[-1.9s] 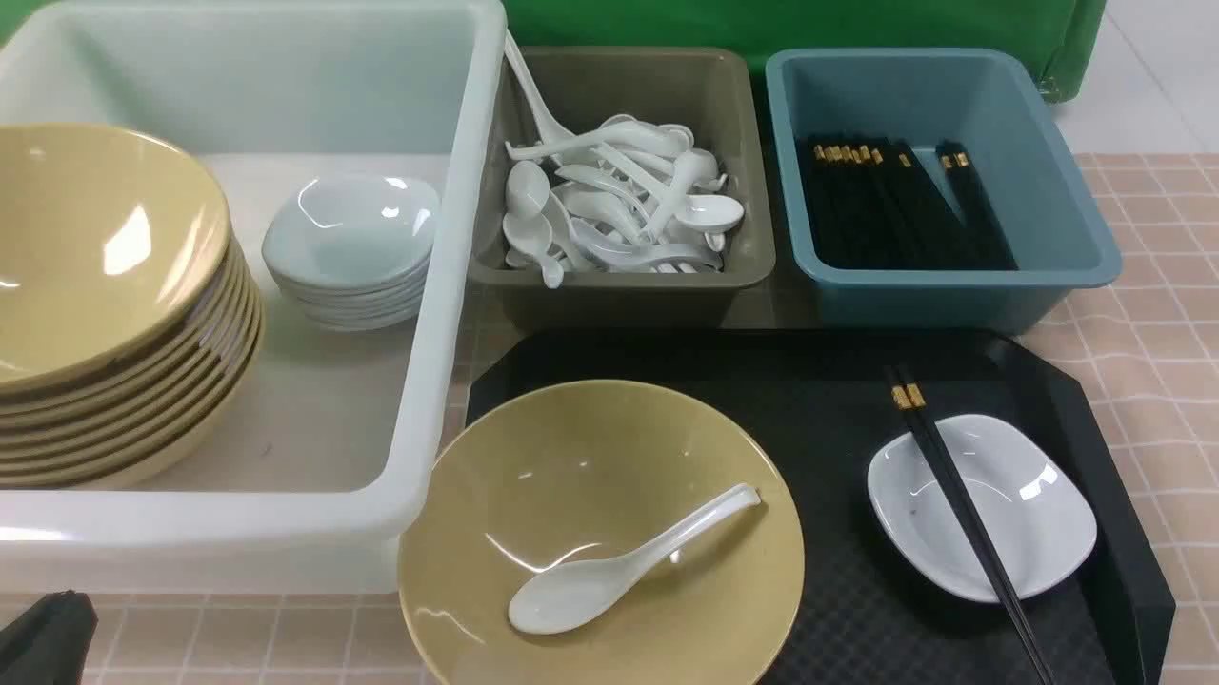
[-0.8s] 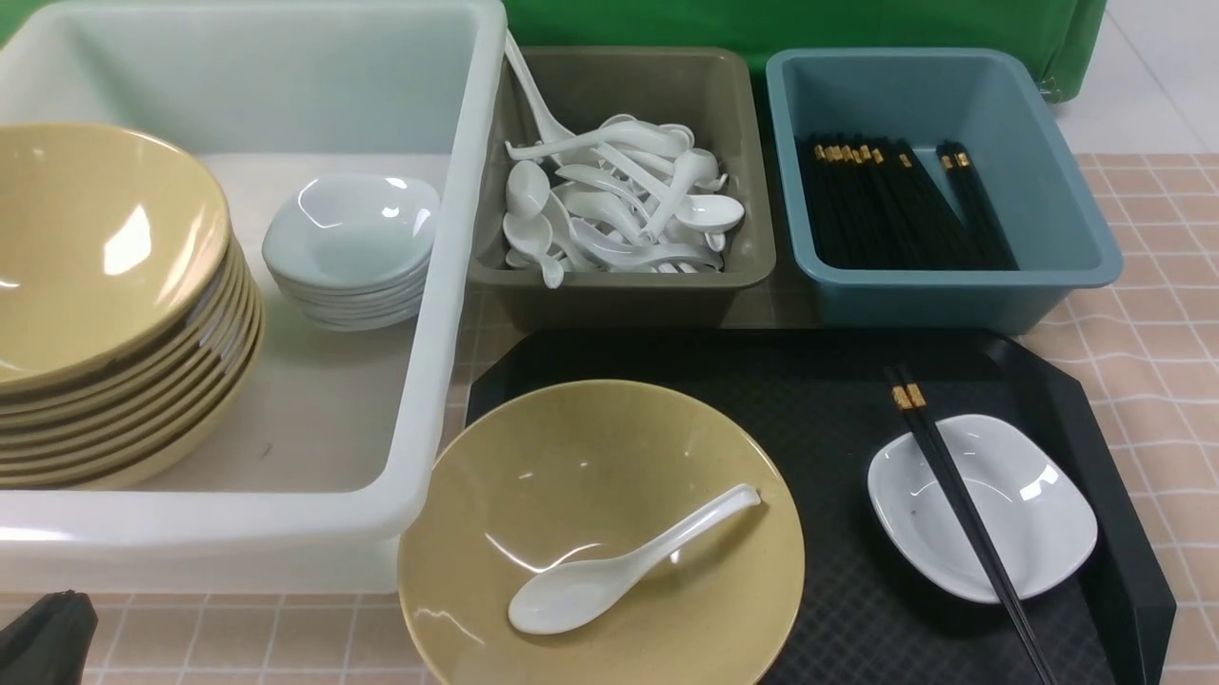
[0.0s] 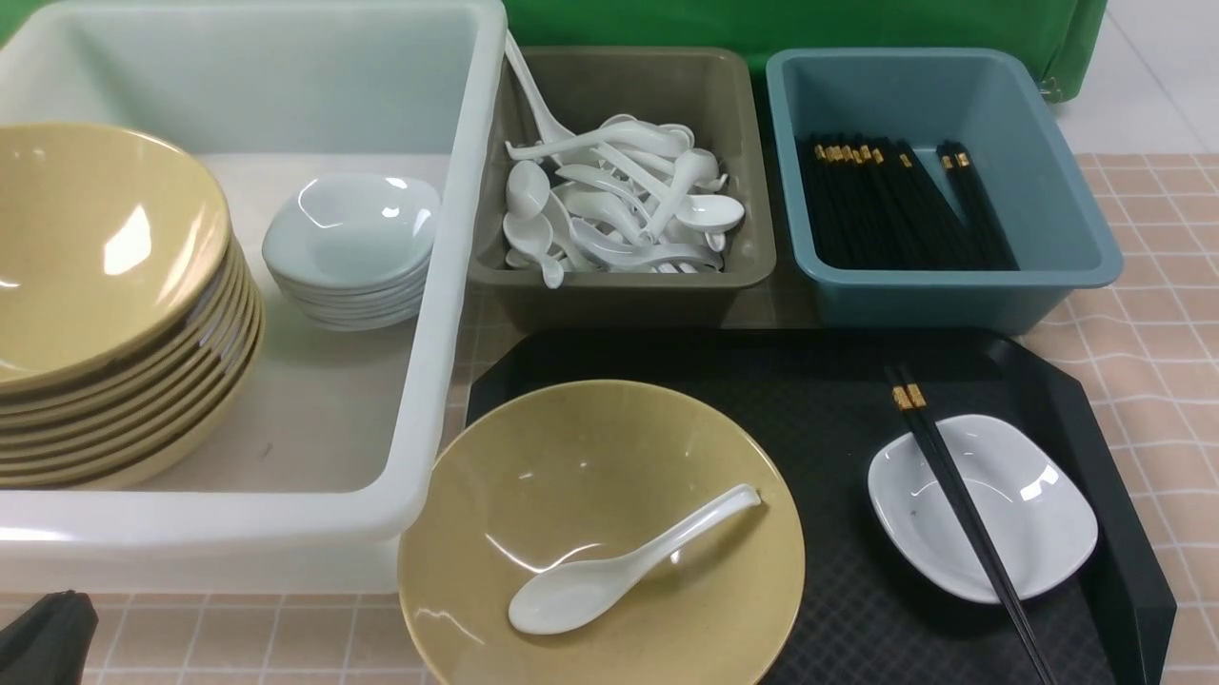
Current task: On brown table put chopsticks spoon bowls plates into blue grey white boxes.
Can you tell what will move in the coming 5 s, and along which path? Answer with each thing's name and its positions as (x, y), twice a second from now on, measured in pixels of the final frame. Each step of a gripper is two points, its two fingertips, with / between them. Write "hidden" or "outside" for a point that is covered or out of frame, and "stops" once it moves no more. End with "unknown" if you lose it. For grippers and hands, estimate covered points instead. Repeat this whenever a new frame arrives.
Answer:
black chopsticks with gold bands: (971, 525) (971, 525) (971, 525) (971, 525) (971, 525) (971, 525) (952, 317) (931, 163) (913, 139) (905, 192) hidden
robot's left gripper: (76, 614)/(77, 614) (28, 524)/(28, 524) (29, 472)/(29, 471) (134, 401)/(134, 401) (503, 473)/(503, 474) (529, 434)/(530, 434) (505, 361)/(506, 362) (623, 87)/(623, 87) (628, 86)/(628, 86) (399, 243)/(399, 244) (367, 388)/(368, 389)
robot's right gripper: outside outside outside (1181, 456)/(1187, 453) (977, 502)/(1041, 473) (938, 527)/(1000, 503) (966, 479)/(986, 470) (879, 61)/(901, 56) (898, 151)/(946, 146) (801, 189)/(853, 147) (668, 468)/(667, 396)

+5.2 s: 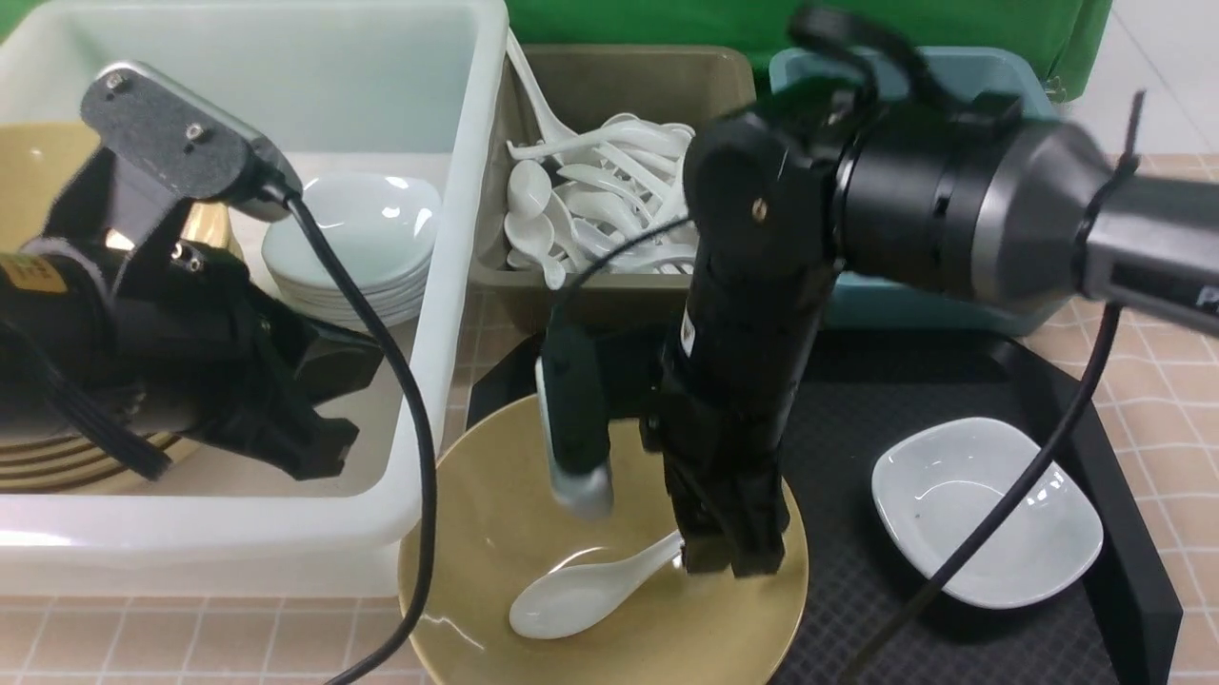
white soup spoon: (625, 567) (628, 572) (637, 278) (644, 94) (646, 169) (655, 173) stops
large tan bowl: (602, 540) (602, 540) (602, 540) (602, 540) (602, 540) (602, 541) (567, 515) (390, 369) (214, 223) (72, 116) (72, 165)
robot's left gripper: (368, 361)/(369, 362) (369, 360)/(369, 360) (356, 255)/(357, 255) (483, 135)/(484, 136) (557, 210)/(575, 220) (577, 334)/(613, 380) (605, 408)/(640, 449) (623, 427)/(625, 428) (284, 113)/(285, 113) outside outside
robot's right gripper: (701, 564)/(684, 493) (684, 596)/(666, 543) (662, 336)/(662, 313) (653, 118)/(675, 103) (706, 77)/(782, 29) (781, 124)/(818, 81) (802, 199)/(827, 167) (805, 197)/(822, 167) (723, 145)/(726, 139) (710, 124)/(713, 119) (711, 129)/(714, 123)

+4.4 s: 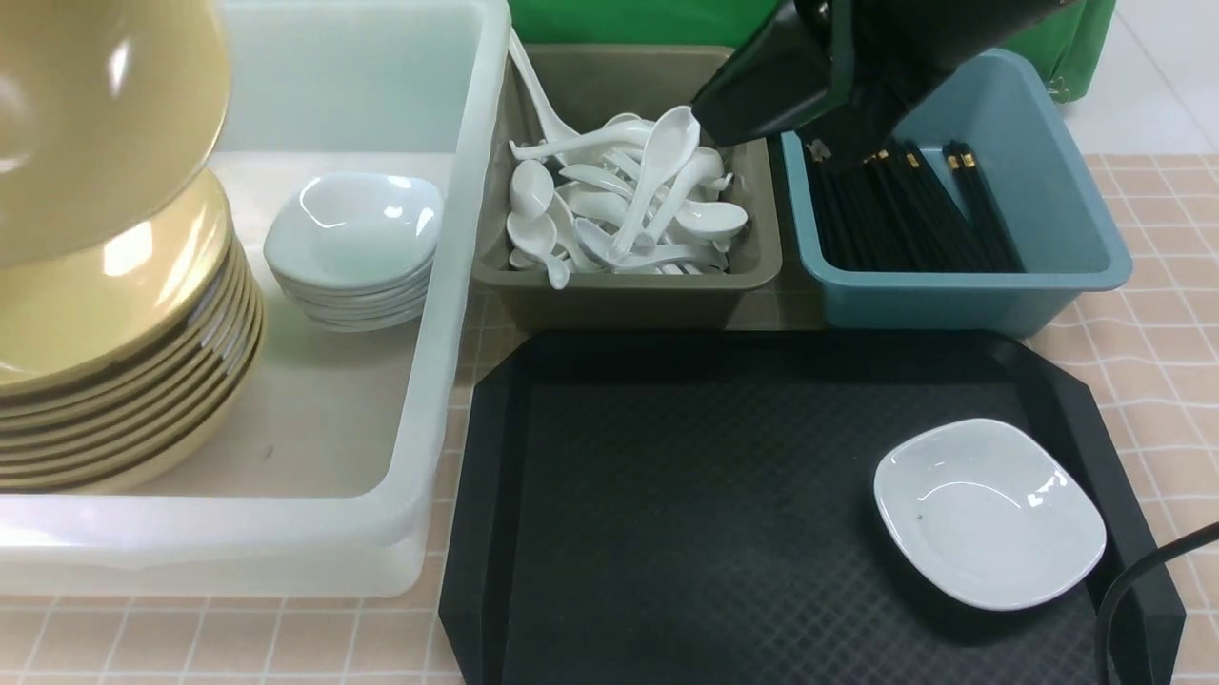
large tan bowl: (72, 107) (72, 156) (72, 205) (72, 234) stops
small white dish: (987, 512) (987, 512) (987, 512) (987, 512) (987, 512) (987, 512) (901, 377) (676, 241) (397, 164) (332, 186) (335, 215)
robot's left gripper: outside outside outside (490, 153)/(569, 173) (824, 391)/(894, 431) (877, 457)/(947, 491) (886, 449)/(887, 450) outside (270, 87)/(270, 87) (284, 150)/(330, 156) (223, 13)/(304, 26)
robot's right gripper: (710, 124)/(713, 119) (711, 127)/(714, 122) (742, 107)/(746, 100) (985, 153)/(992, 147) outside outside outside (862, 166)/(871, 156) (543, 143)/(549, 131) (574, 152)/(580, 141) (597, 180)/(603, 167)

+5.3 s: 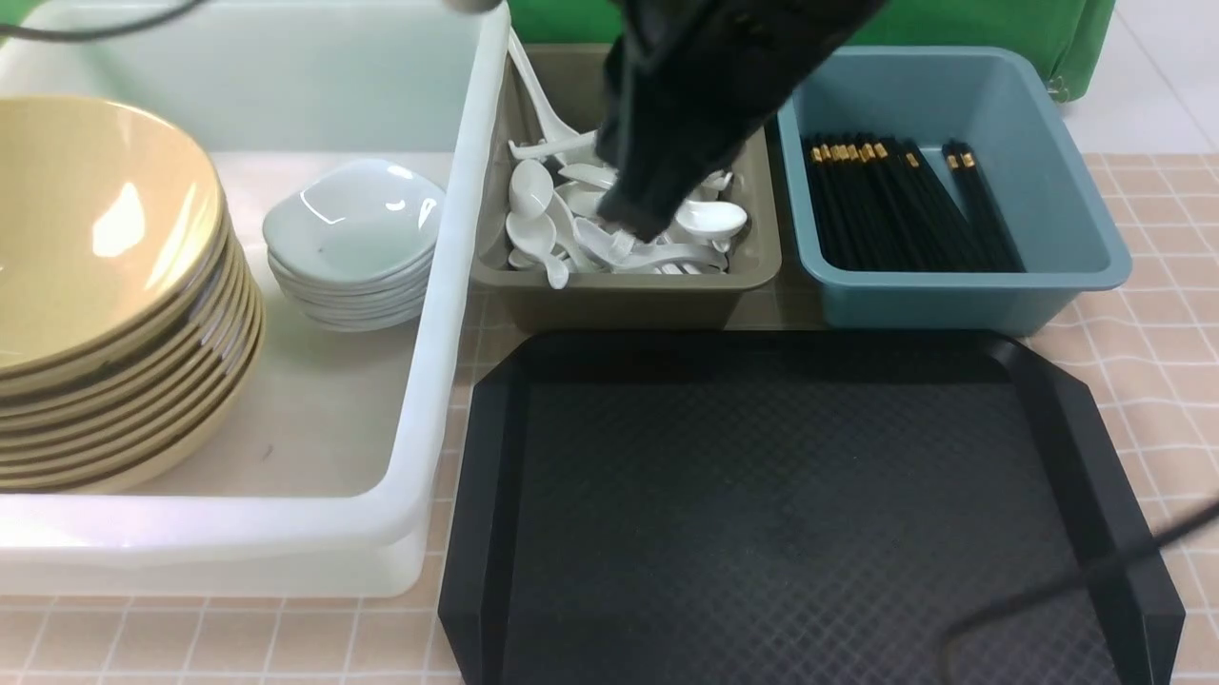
robot's left gripper: outside outside outside outside outside outside outside outside outside (36, 561)/(36, 561) (77, 614)/(77, 614)
robot's right gripper: (623, 161)/(631, 147) (825, 189)/(838, 171) (1042, 179)/(1061, 153) (1008, 260)/(1027, 233) (1193, 327)/(1200, 320) outside outside stops

